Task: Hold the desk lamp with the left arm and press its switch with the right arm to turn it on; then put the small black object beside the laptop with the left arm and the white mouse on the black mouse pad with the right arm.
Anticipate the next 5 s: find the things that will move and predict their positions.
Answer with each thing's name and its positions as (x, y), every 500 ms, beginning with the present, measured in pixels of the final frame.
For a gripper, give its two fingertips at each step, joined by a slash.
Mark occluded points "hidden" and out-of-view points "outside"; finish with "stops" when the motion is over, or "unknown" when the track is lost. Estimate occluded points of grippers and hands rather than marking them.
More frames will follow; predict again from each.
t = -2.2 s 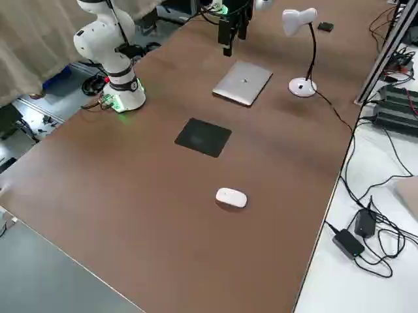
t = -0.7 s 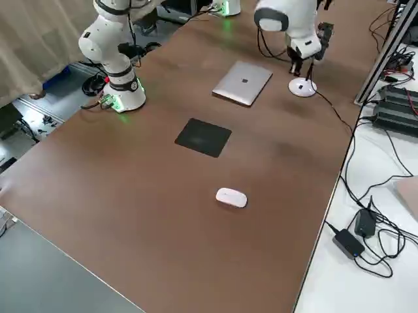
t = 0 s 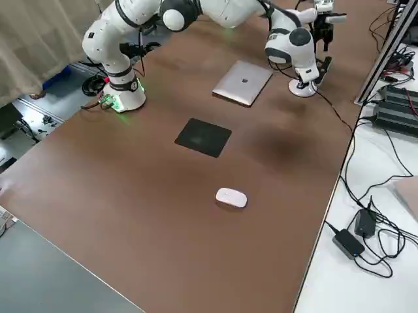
right gripper: (313, 50)/(326, 52) (306, 60)/(319, 63) (305, 64)/(318, 67) (304, 68)/(316, 71) (305, 69)/(314, 71) (306, 70)/(312, 72) stops

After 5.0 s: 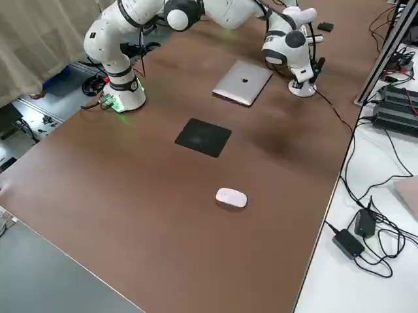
left gripper: (295, 87)/(297, 85) (294, 88)/(296, 86) (294, 88)/(296, 86) (293, 86)/(295, 84) (293, 84)/(295, 82) (292, 84)/(294, 82) (290, 96)/(292, 94) (287, 108)/(289, 105) (283, 123)/(285, 119) (270, 152)/(274, 142) (258, 181)/(262, 166)
right gripper: (306, 70)/(311, 72) (306, 70)/(311, 72) (306, 70)/(311, 72) (306, 70)/(311, 72) (306, 70)/(310, 71) (305, 70)/(310, 71) (304, 70)/(312, 71) (303, 69)/(313, 72) (302, 68)/(313, 70) (300, 61)/(312, 63) (298, 55)/(311, 56)

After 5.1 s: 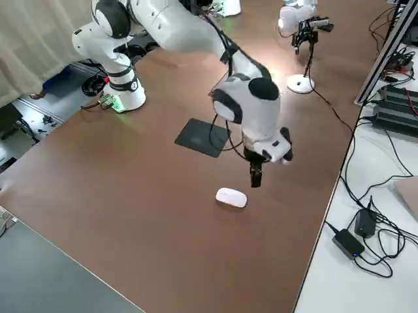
small black box: (325, 27) (325, 27) (325, 27) (325, 27) (325, 27) (325, 27) (325, 27) (314, 26) (289, 39) (269, 52) (265, 56)
white computer mouse: (231, 198) (231, 198) (231, 198) (231, 198) (231, 198) (233, 191) (241, 160) (221, 129) (213, 126) (209, 130) (208, 133)
left gripper: (255, 186)/(260, 170) (247, 195)/(251, 179) (238, 204)/(242, 187) (233, 209)/(237, 193) (233, 208)/(237, 194) (235, 201)/(238, 188) (242, 170)/(246, 156) (221, 136)/(226, 126) (211, 132)/(216, 122) (207, 136)/(212, 126) (207, 140)/(212, 129)
right gripper: (297, 53)/(310, 55) (308, 39)/(318, 37) (319, 24)/(325, 20) (326, 18)/(330, 12) (326, 24)/(330, 17) (326, 29)/(330, 22) (326, 29)/(329, 23) (314, 29)/(318, 23) (289, 42)/(292, 37) (269, 55)/(272, 49) (268, 56)/(271, 49)

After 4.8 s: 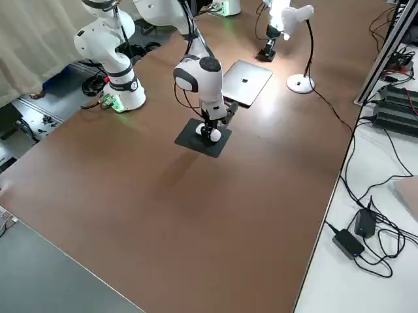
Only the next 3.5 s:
left gripper: (206, 139)/(211, 129) (208, 141)/(214, 129) (210, 143)/(217, 130) (234, 126)/(243, 110) (235, 105)/(246, 89) (236, 85)/(249, 69) (238, 65)/(252, 48) (236, 61)/(251, 44)
right gripper: (265, 59)/(268, 53) (272, 51)/(276, 44) (279, 43)/(283, 35) (301, 10)/(306, 3) outside outside outside outside

